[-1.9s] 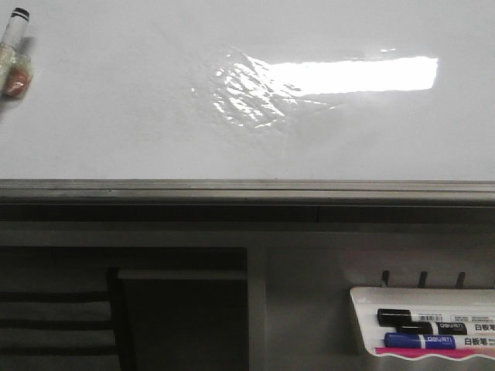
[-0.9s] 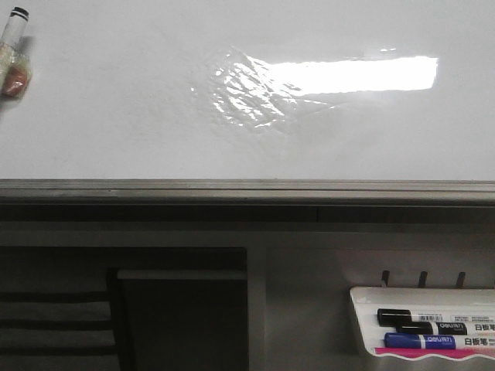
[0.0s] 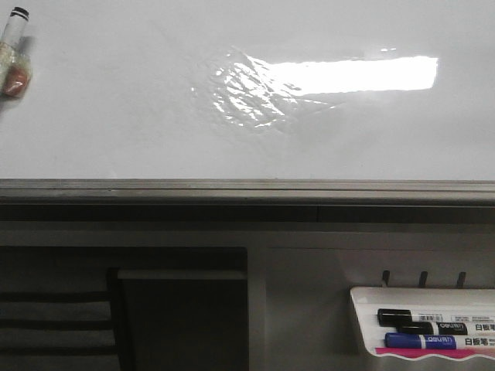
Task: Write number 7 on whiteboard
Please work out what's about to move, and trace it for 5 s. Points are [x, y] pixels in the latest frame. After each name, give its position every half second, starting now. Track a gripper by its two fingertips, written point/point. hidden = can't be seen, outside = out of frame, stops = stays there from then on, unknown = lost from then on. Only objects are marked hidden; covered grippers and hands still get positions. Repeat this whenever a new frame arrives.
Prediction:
white marker with taped red magnet: [9, 60] [9, 60] [9, 60] [9, 60] [9, 60] [9, 60] [9, 60] [11, 60] [5, 70] [86, 93] [208, 101]
left gripper: outside outside outside outside outside outside outside [13, 106]/[3, 89] outside [97, 151]/[93, 110] [163, 168]/[159, 114]

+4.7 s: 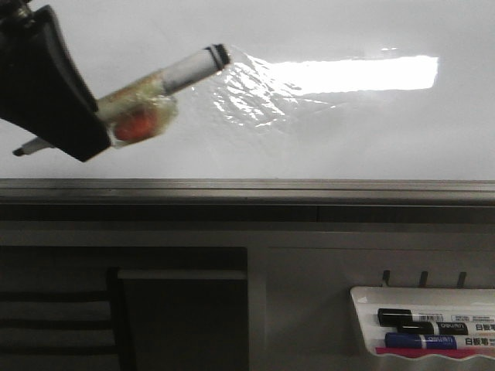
white marker with taped red magnet: [128, 104] [261, 99] [271, 66] [267, 71] [263, 76] [266, 70] [267, 68] [341, 49] [333, 21] [303, 43] [290, 70]
left gripper: [97, 151]/[93, 110] [207, 179]/[203, 117] [227, 148]/[221, 79] [222, 150]/[217, 83] [217, 153]/[213, 87] [221, 148]/[216, 81] [222, 146]/[218, 78] outside outside outside outside
right gripper: outside outside [323, 15]/[303, 2] [316, 31]/[318, 22] [308, 46]/[333, 43] [311, 49]/[336, 47] [311, 50]/[336, 47] [378, 27]/[399, 24] [360, 8]/[381, 11] [316, 26]/[339, 34] [300, 56]/[323, 62]

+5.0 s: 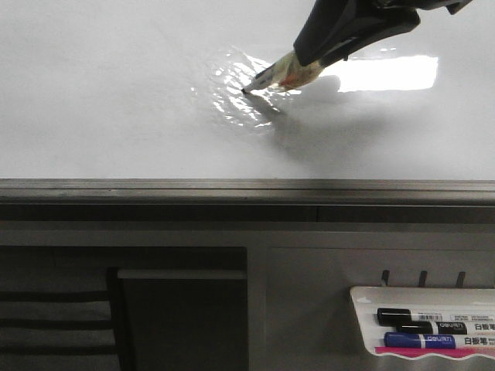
white marker with taped red magnet: [290, 70] [340, 62] [341, 77] [351, 71] [373, 31] [394, 1] [414, 4] [319, 3] [54, 9] [0, 36] [5, 80]
left gripper: outside outside outside outside outside [362, 66]/[355, 15] [376, 66]/[373, 15] [285, 54]/[281, 10] outside outside [10, 94]/[2, 80]
right gripper: [300, 56]/[323, 62] [353, 46]/[376, 54] [353, 62]/[377, 69] [353, 72]/[377, 77] outside outside outside outside outside outside outside

